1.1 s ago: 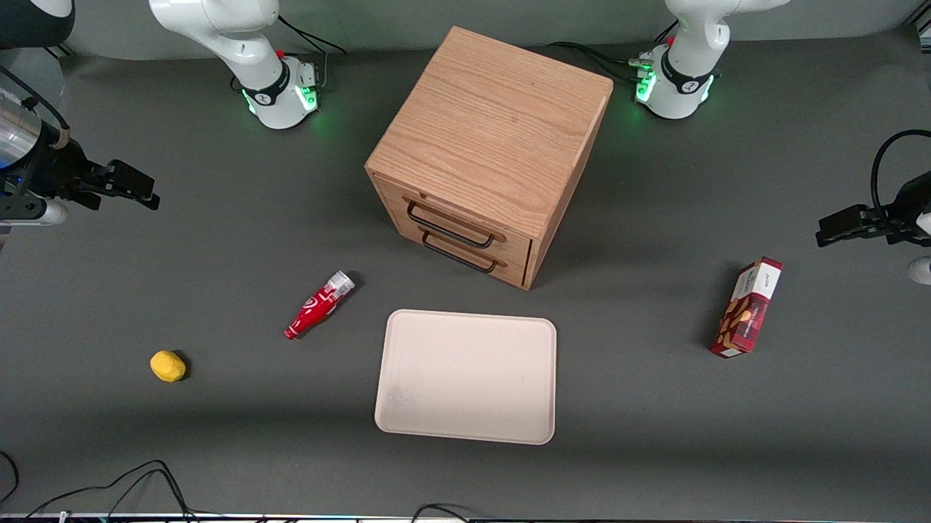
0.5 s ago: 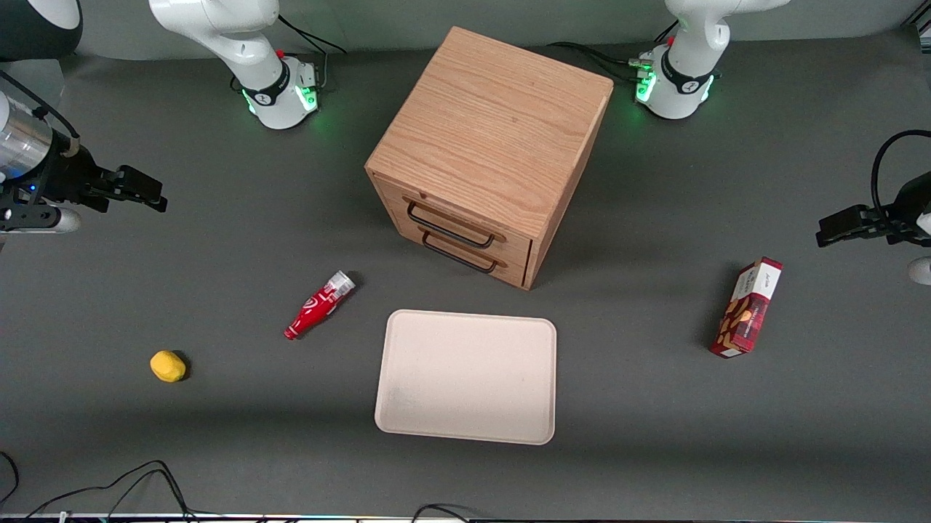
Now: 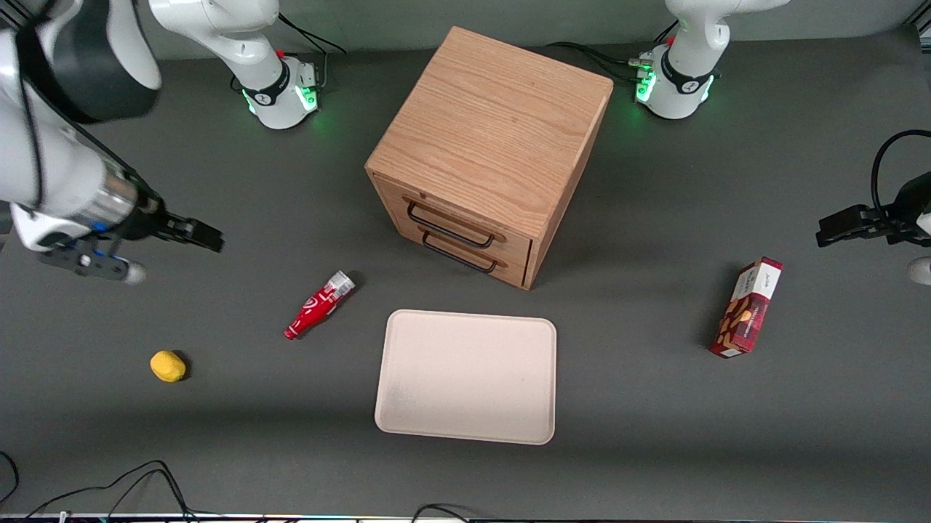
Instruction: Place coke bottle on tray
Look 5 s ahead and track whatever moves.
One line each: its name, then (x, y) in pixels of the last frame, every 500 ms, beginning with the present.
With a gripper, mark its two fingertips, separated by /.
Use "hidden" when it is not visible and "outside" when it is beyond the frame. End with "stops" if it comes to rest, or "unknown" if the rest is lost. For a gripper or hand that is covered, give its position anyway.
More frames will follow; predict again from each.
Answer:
red coke bottle: (320, 304) (320, 304) (320, 304) (320, 304) (312, 309) (294, 321) (277, 332) (295, 347) (351, 364) (396, 378) (404, 379)
gripper: (170, 235)/(218, 246) (249, 268)/(287, 288) (289, 284)/(319, 305) (304, 293)/(330, 316) (314, 301)/(329, 314) (298, 313)/(314, 326) (250, 326)/(273, 338) (308, 356)/(335, 359) (378, 368)/(402, 369) (386, 379)/(408, 379) (379, 382)/(416, 384)

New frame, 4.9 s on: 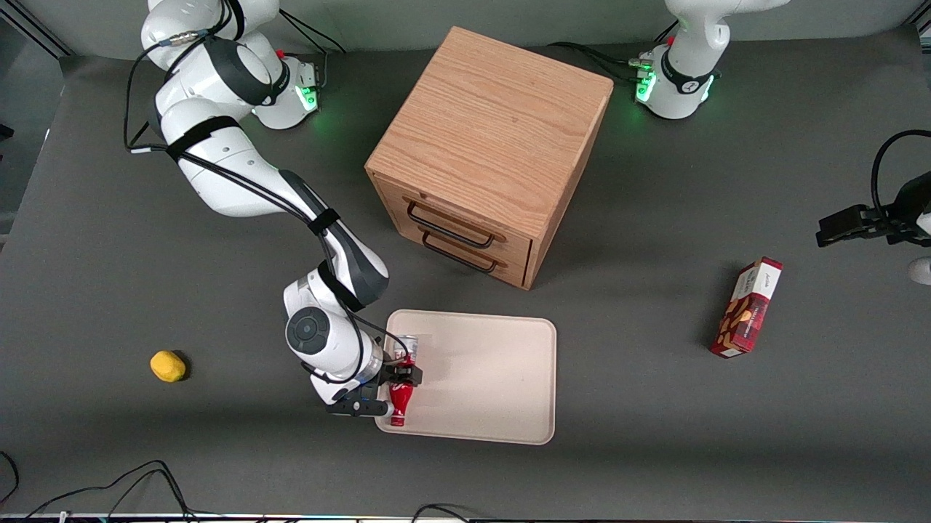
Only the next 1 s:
gripper: (382, 382)/(414, 383) (372, 384)/(410, 385) (268, 364)/(316, 369)

